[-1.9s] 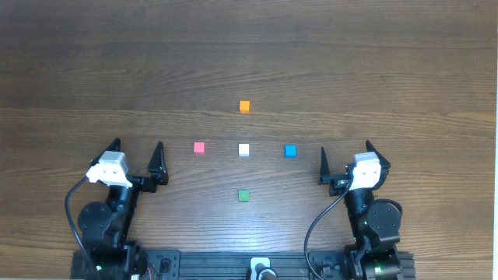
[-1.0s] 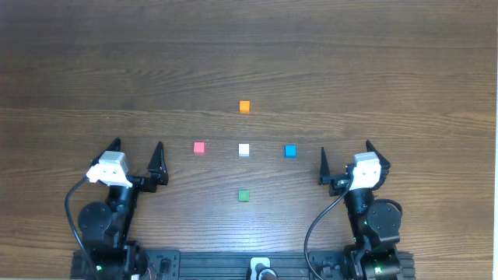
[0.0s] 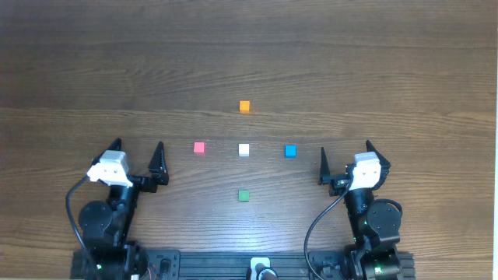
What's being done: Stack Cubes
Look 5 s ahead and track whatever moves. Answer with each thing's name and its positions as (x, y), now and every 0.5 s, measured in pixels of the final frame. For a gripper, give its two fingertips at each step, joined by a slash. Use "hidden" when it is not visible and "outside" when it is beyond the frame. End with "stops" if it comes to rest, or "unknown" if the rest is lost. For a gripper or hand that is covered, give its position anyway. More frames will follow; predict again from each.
robot's left gripper: (122, 141)/(161, 144) (145, 115)/(183, 119) (184, 131)/(219, 130) (186, 145)/(219, 143) (188, 144)/(220, 143) (190, 147)/(217, 147) (196, 148)/(210, 148) (200, 148)/(207, 148) (204, 150)/(212, 149) (242, 139)/(250, 139) (243, 143)/(251, 143)

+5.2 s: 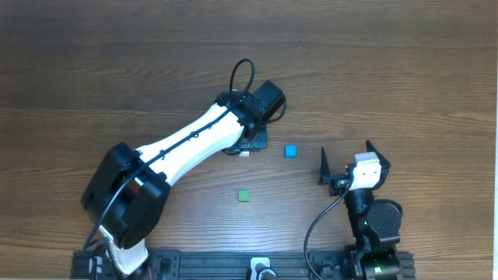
robot's left gripper: (242, 144)/(250, 144) (242, 147)/(249, 146) (242, 147)/(249, 146) (241, 148)/(249, 148) (243, 147)/(250, 146) (242, 147)/(249, 147) (242, 147)/(249, 146) (235, 147)/(256, 146) (236, 146)/(257, 145) stops

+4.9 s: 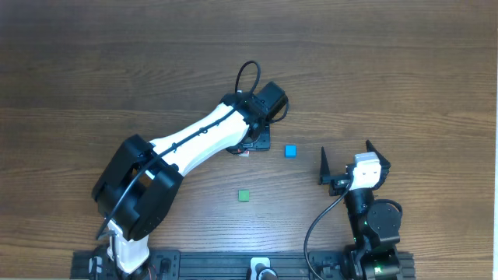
robot's left gripper: (240, 144)/(260, 143) (240, 144)/(261, 143) (240, 126)/(265, 123) (235, 104)/(260, 99) (235, 100)/(260, 95) (238, 106)/(259, 105) (238, 107)/(258, 107) (233, 106)/(253, 105) (237, 102)/(257, 101) (236, 108)/(255, 108) (242, 110)/(255, 111)

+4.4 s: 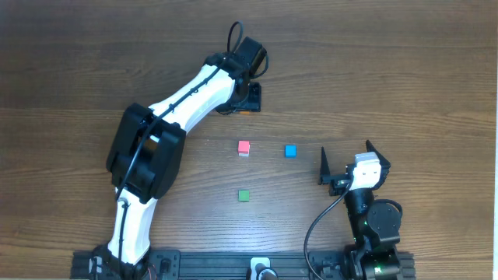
robot's left gripper: (235, 106)/(255, 107) (242, 110)/(255, 110) (244, 111)/(251, 111) (242, 114)/(250, 114) (247, 137)/(255, 137) (244, 142)/(252, 141) (245, 141)/(252, 141) (242, 145)/(250, 145) stops

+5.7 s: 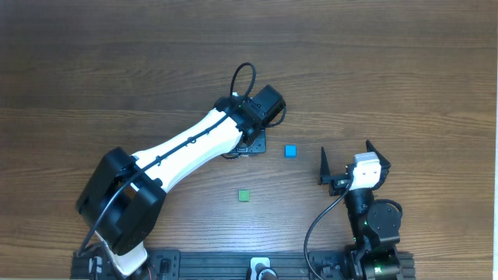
robot's left gripper: (241, 146)/(248, 146) (241, 146)/(249, 146) (230, 147)/(260, 146) (210, 99)/(245, 90) (115, 48)/(157, 30) (83, 114)/(126, 106) (107, 132)/(151, 134) (110, 139)/(152, 141) stops
robot's right gripper: (324, 148)/(366, 142) (324, 148)/(366, 142) (324, 148)/(366, 142) (324, 148)/(366, 142) (324, 148)/(366, 142) (324, 148)/(366, 142) (324, 148)/(366, 142) (324, 148)/(366, 142) (324, 148)/(366, 142) (324, 148)/(366, 142) (310, 151)/(349, 137)

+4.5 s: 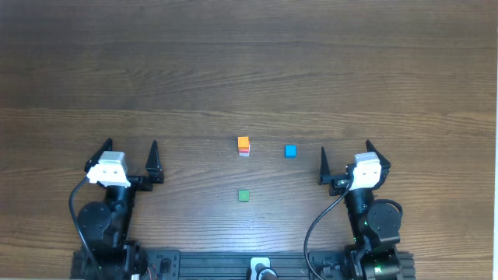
robot's right gripper: (324, 148)/(366, 142) (310, 151)/(349, 137) (283, 155)/(312, 132) (245, 174)/(278, 160) (237, 191)/(273, 186) (223, 190)/(260, 192) (228, 193)/(262, 196) (231, 195)/(261, 197) (231, 197)/(258, 198) (232, 199)/(254, 200) (234, 200)/(252, 201)

